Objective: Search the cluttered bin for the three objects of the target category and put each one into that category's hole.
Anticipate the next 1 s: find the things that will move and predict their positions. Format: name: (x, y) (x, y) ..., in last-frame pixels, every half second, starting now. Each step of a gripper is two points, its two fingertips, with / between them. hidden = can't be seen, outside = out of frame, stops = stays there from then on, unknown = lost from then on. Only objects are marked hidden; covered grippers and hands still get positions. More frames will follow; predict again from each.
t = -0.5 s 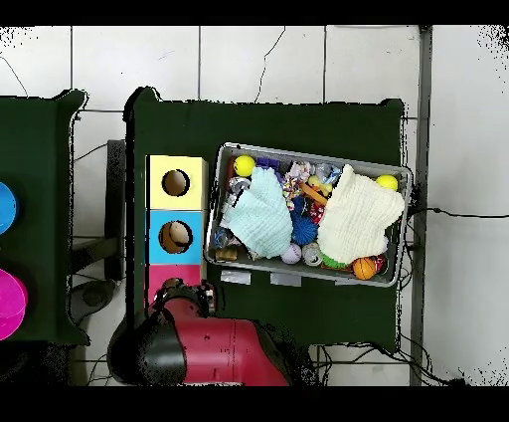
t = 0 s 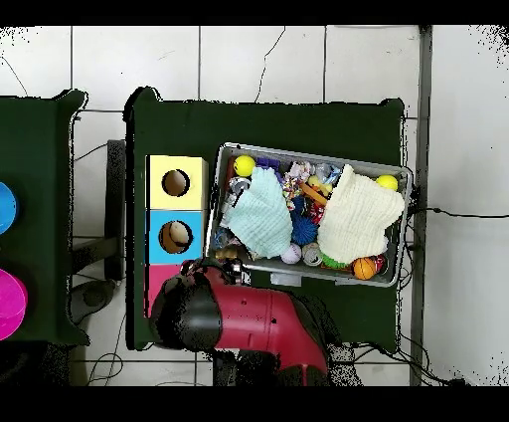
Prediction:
gripper: (212, 257)/(230, 257) (233, 233)/(252, 233) (245, 216)/(263, 216)

